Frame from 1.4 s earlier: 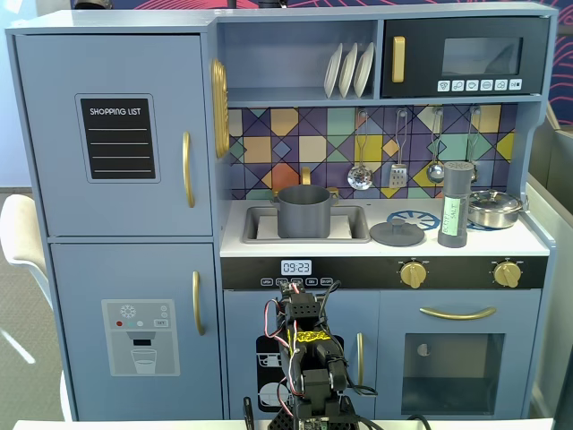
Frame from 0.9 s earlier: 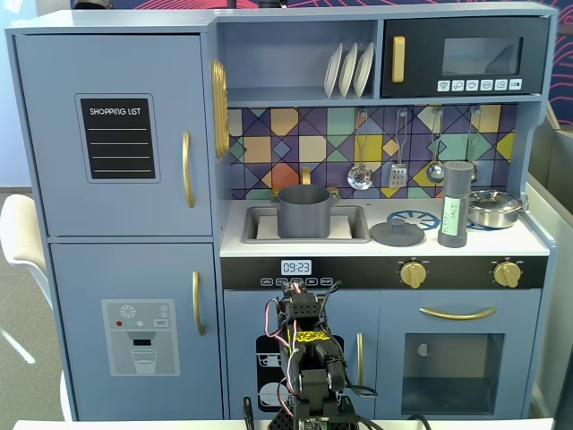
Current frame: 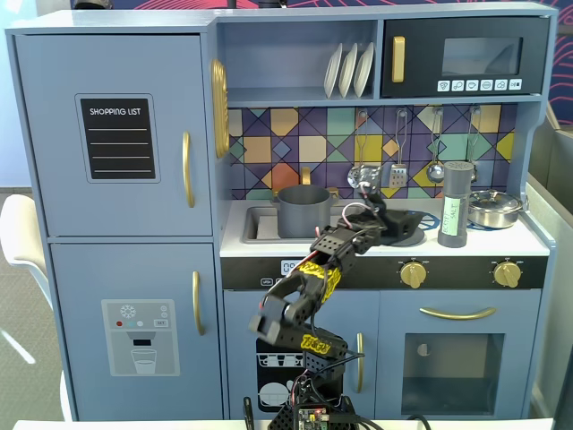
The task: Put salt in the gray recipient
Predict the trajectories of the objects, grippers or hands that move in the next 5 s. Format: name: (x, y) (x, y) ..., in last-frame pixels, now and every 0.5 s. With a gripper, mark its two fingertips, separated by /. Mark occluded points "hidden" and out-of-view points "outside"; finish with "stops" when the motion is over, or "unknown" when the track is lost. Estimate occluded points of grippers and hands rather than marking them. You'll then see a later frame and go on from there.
gray salt shaker with green label: (456, 204) (456, 204) (456, 204) (457, 203) (454, 188) (413, 157) (332, 147) (287, 140) (290, 154) (290, 156) (288, 150)
black robot gripper: (425, 215)/(414, 214) (450, 209)/(429, 207) (475, 202)/(443, 201) (482, 198)/(450, 196) (474, 184)/(446, 182) (428, 160)/(403, 150) (335, 156)/(333, 137) (282, 151)/(299, 132) (284, 163)/(304, 146) (283, 164)/(303, 147) (281, 158)/(300, 140)

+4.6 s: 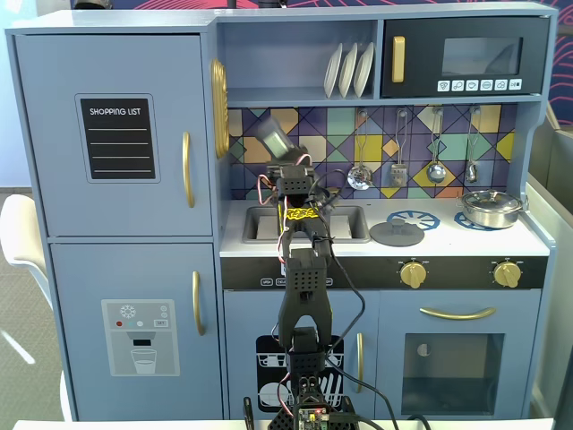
gray salt shaker with green label: (289, 155) (287, 149) (285, 143) (346, 139) (443, 168) (459, 188) (455, 196) (450, 201) (452, 203) (457, 204) (457, 204)
black robot gripper: (282, 163)/(303, 146) (281, 157)/(299, 138) (280, 151)/(295, 130) (351, 148)/(344, 128) (461, 164)/(433, 161) (480, 181)/(450, 181) (476, 188)/(446, 188) (470, 193)/(442, 193) (472, 200)/(441, 197) (478, 209)/(443, 205) (380, 241)/(358, 237)

